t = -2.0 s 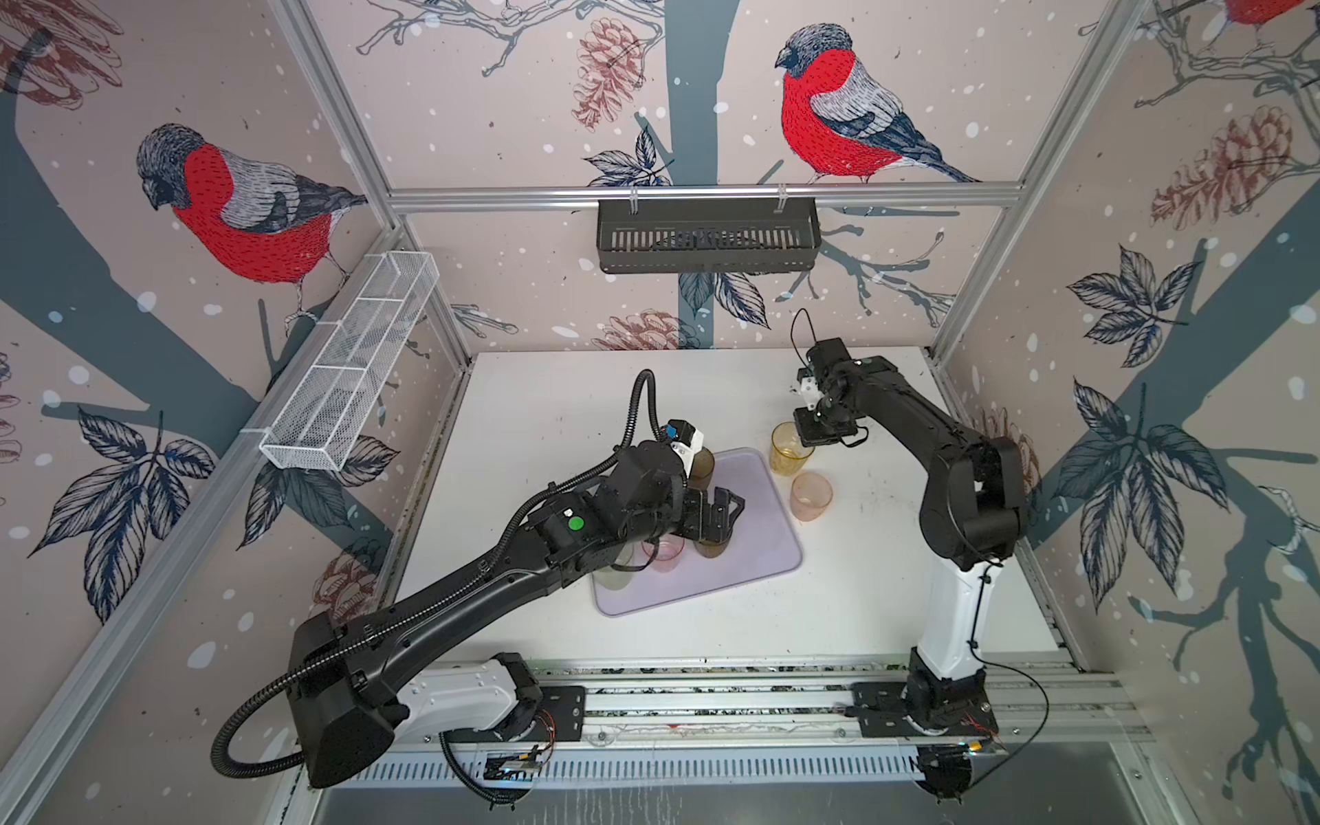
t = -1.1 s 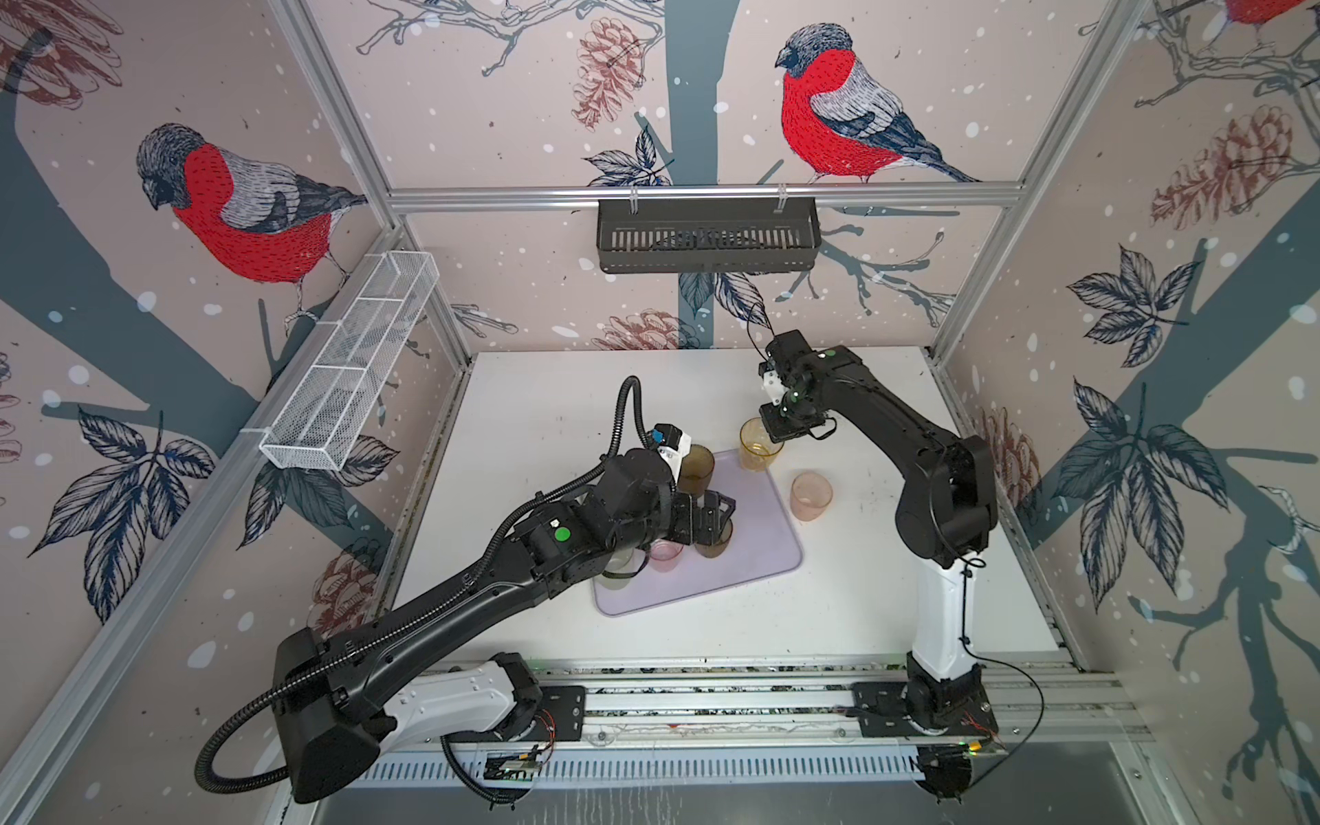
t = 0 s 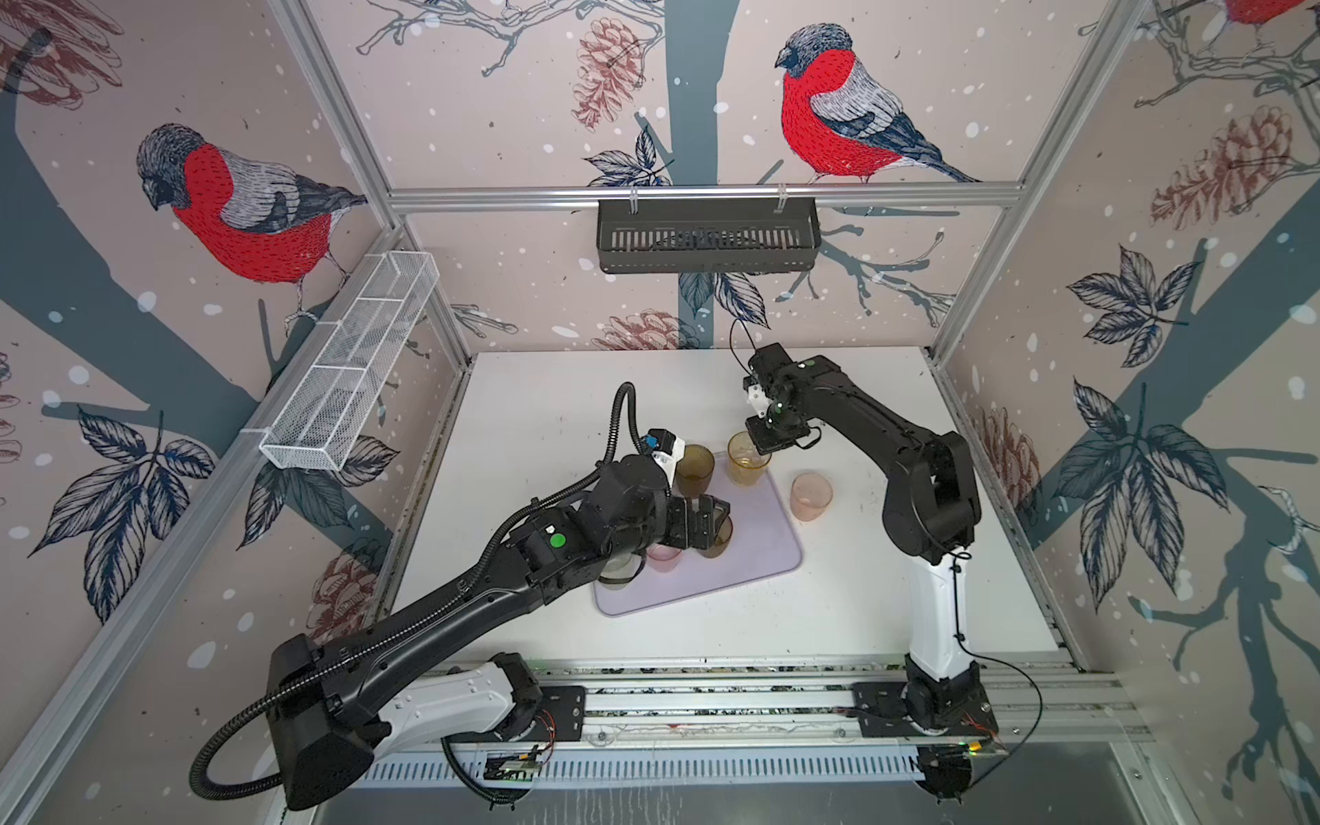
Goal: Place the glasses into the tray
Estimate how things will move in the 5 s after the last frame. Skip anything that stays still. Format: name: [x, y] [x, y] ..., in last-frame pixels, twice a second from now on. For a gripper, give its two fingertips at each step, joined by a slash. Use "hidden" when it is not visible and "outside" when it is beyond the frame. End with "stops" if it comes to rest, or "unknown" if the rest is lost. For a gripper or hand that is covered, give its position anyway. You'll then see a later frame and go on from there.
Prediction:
robot's left gripper: [677, 500]/[728, 508] [677, 500]/[727, 507] [677, 500]/[727, 507] [676, 500]/[727, 507] [677, 499]/[727, 507] [682, 496]/[732, 506] [686, 497]/[736, 508] [696, 502]/[745, 514] [698, 501]/[747, 514] [706, 509]/[756, 525] [719, 514]/[768, 536]
robot's right gripper: [762, 450]/[765, 449] [761, 453]/[764, 452] [759, 453]/[764, 451] [753, 454]/[768, 449] [748, 441]/[774, 434] [764, 434]/[801, 425] [807, 456]/[849, 451] [821, 479]/[860, 478] [817, 487]/[850, 487] [817, 487]/[845, 488] [819, 491]/[840, 491]

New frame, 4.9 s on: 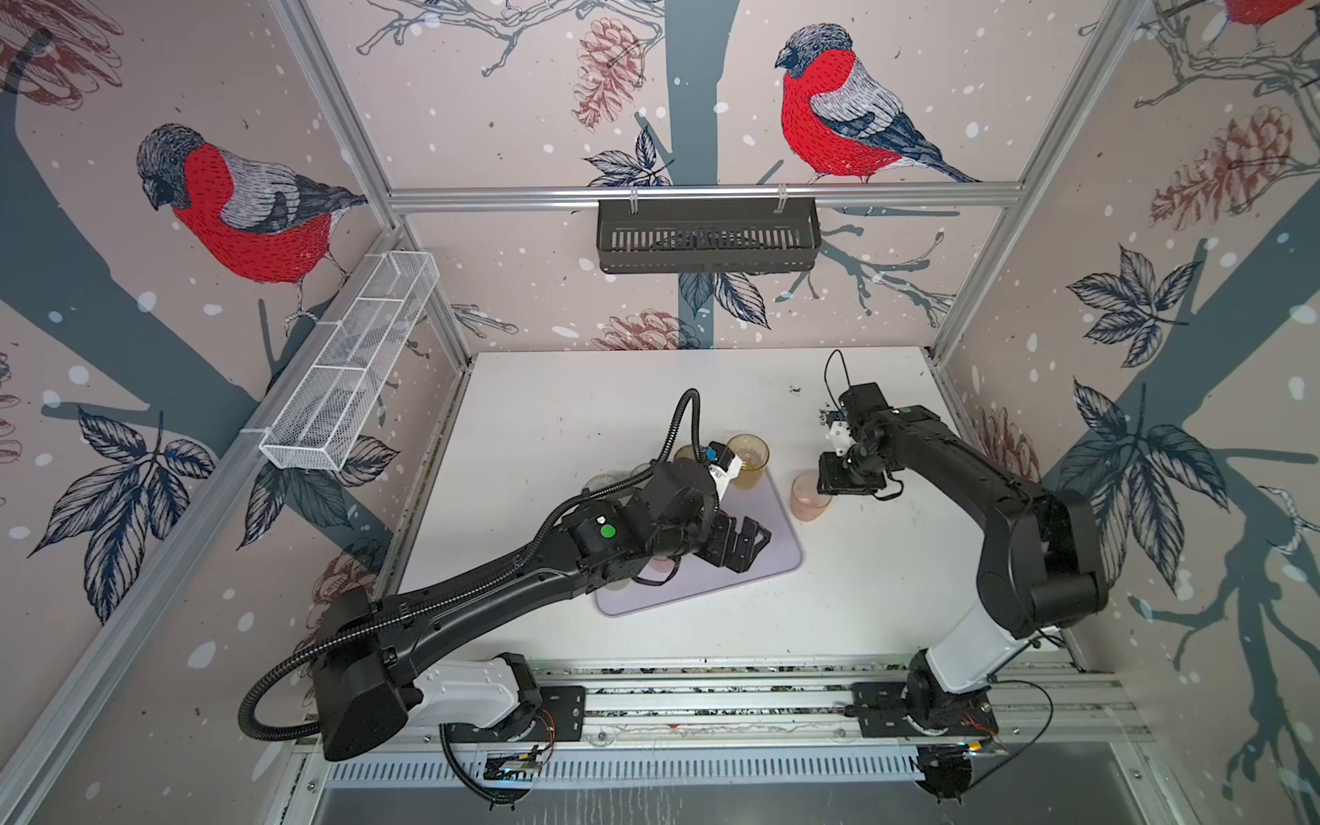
peach glass: [811, 495] [811, 495] [811, 495] [809, 495] [808, 495] [806, 493] [808, 487] [804, 490] [793, 501] [780, 509] [770, 513]
robot's left gripper: [719, 515]/[768, 537] [719, 513]/[768, 535] [716, 510]/[766, 532] [716, 509]/[766, 531] [714, 510]/[764, 532] [712, 512]/[762, 534] [710, 514]/[759, 535] [703, 514]/[753, 533] [697, 519]/[747, 535] [687, 523]/[737, 538] [681, 528]/[731, 540]
robot's right gripper: [819, 490]/[840, 490] [820, 492]/[836, 492] [819, 490]/[830, 490] [819, 490]/[827, 490] [819, 490]/[825, 490] [822, 490]/[825, 490] [824, 483]/[827, 483] [822, 485]/[825, 485] [809, 498]/[812, 498] [797, 503]/[800, 503] [785, 508]/[788, 508]

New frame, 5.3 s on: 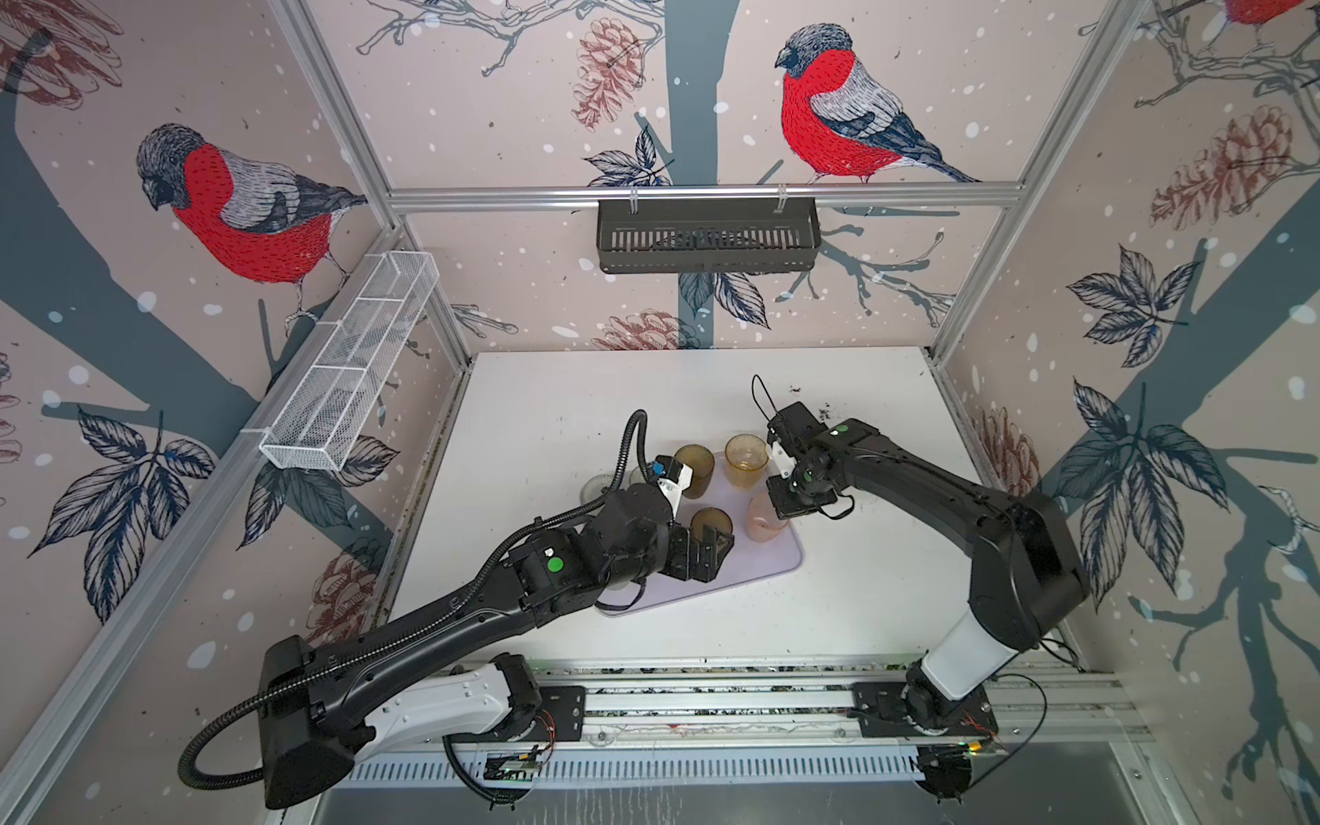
robot's left gripper: [682, 528]/[732, 540] [679, 525]/[729, 536] [678, 524]/[728, 535] [678, 524]/[728, 535] [676, 522]/[726, 531] [650, 500]/[699, 501] [595, 482]/[639, 466] [557, 494]/[596, 469] [538, 512]/[570, 485] [533, 513]/[548, 499] [548, 514]/[553, 510]
robot's right gripper: [782, 511]/[785, 510] [778, 514]/[781, 513] [777, 516]/[780, 515] [774, 517]/[783, 515] [771, 511]/[786, 508] [781, 483]/[803, 482] [794, 470]/[820, 470] [797, 454]/[830, 453] [801, 452]/[843, 450] stops

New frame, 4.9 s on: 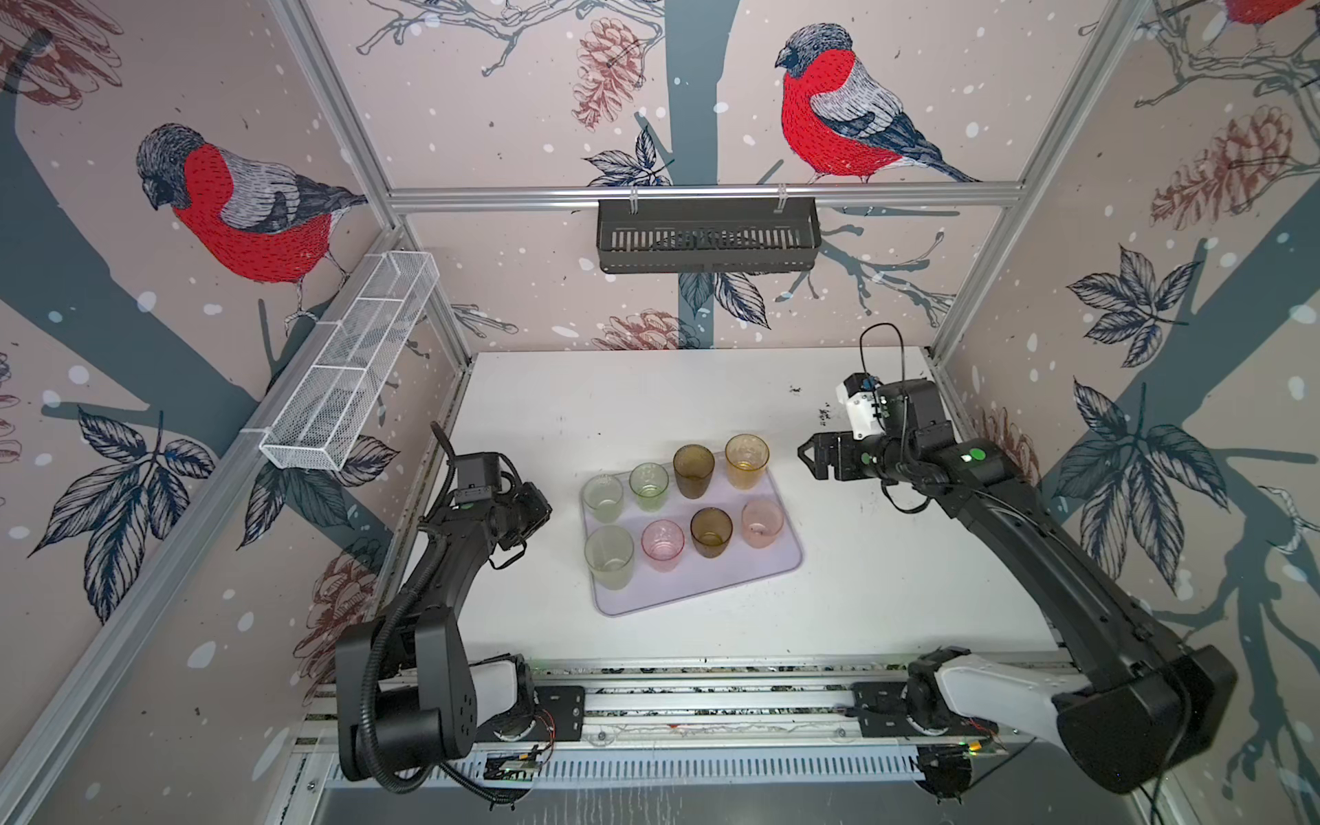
yellow glass: [747, 460] [747, 460] [747, 460] [752, 461] [758, 461] [765, 462] [772, 463] stops
tall brown glass: [693, 470] [693, 470] [693, 470] [699, 470] [705, 469] [711, 468] [718, 467] stops
small clear glass: [602, 497] [602, 497] [602, 497] [608, 494] [614, 490] [620, 486] [626, 483] stops
green glass: [648, 485] [648, 485] [648, 485] [653, 483] [659, 480] [665, 478] [672, 477] stops
robot's left gripper: [543, 514]/[551, 507] [560, 513]/[560, 513] [565, 513]/[566, 513] [578, 508]/[579, 507] [588, 498]/[589, 497] [599, 492]/[600, 492] [609, 486]/[610, 485] [595, 478]/[598, 476] [553, 475]/[566, 468] [504, 495]/[554, 475] [476, 505]/[529, 480]
robot's right gripper: [800, 452]/[846, 449] [800, 455]/[844, 454] [798, 452]/[843, 452] [799, 451]/[844, 451] [801, 449]/[847, 450] [803, 448]/[849, 449] [808, 446]/[855, 448] [820, 437]/[870, 439] [861, 422]/[919, 430] [899, 434]/[959, 451] [926, 466]/[984, 493]

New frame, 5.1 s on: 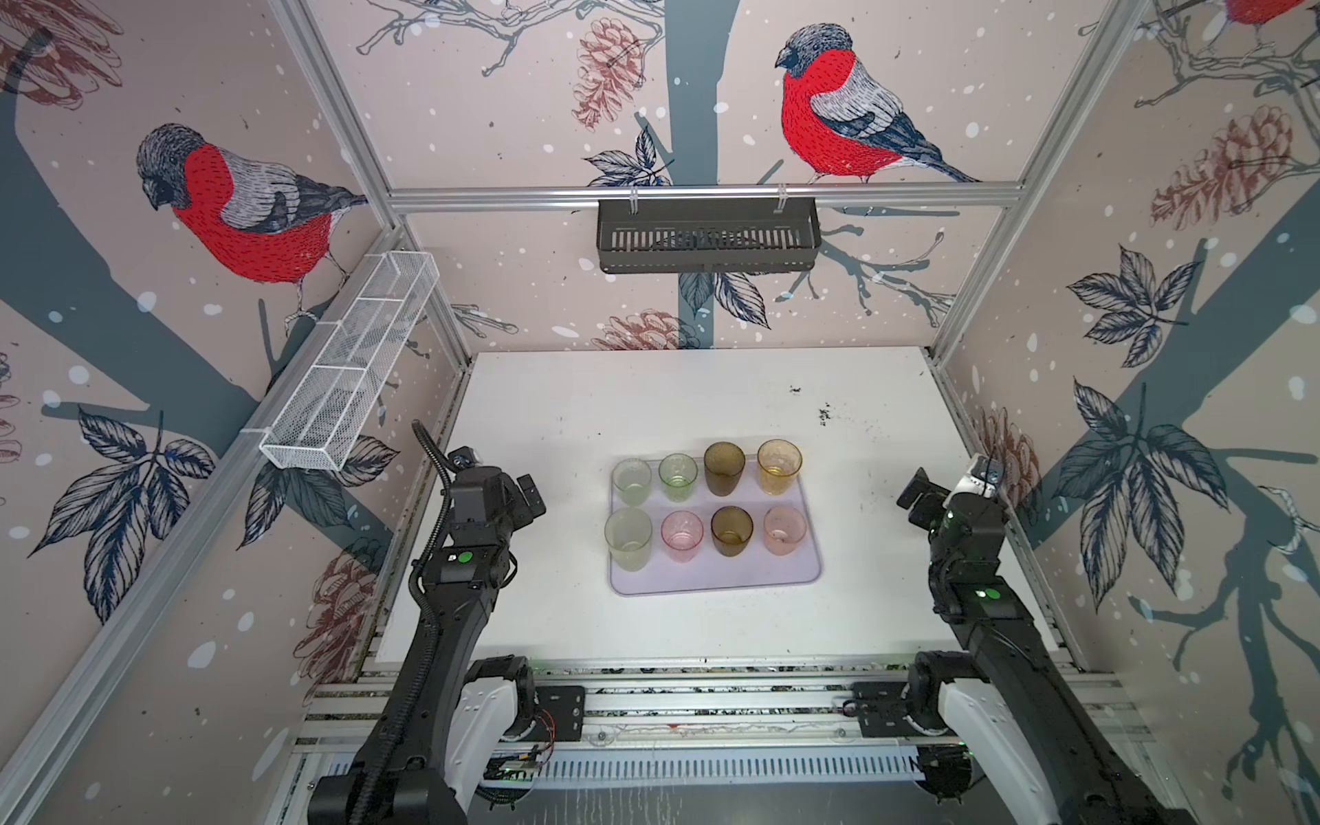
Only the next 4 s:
robot's left gripper: [471, 508]/[524, 483] [466, 510]/[521, 492] [469, 497]/[523, 482] [470, 490]/[524, 474] [480, 479]/[533, 466] [493, 468]/[544, 458] [505, 470]/[556, 463] stops
robot's right gripper: [921, 472]/[978, 497] [900, 482]/[955, 500] [894, 482]/[949, 499] [887, 471]/[941, 485] [882, 457]/[935, 469] stops

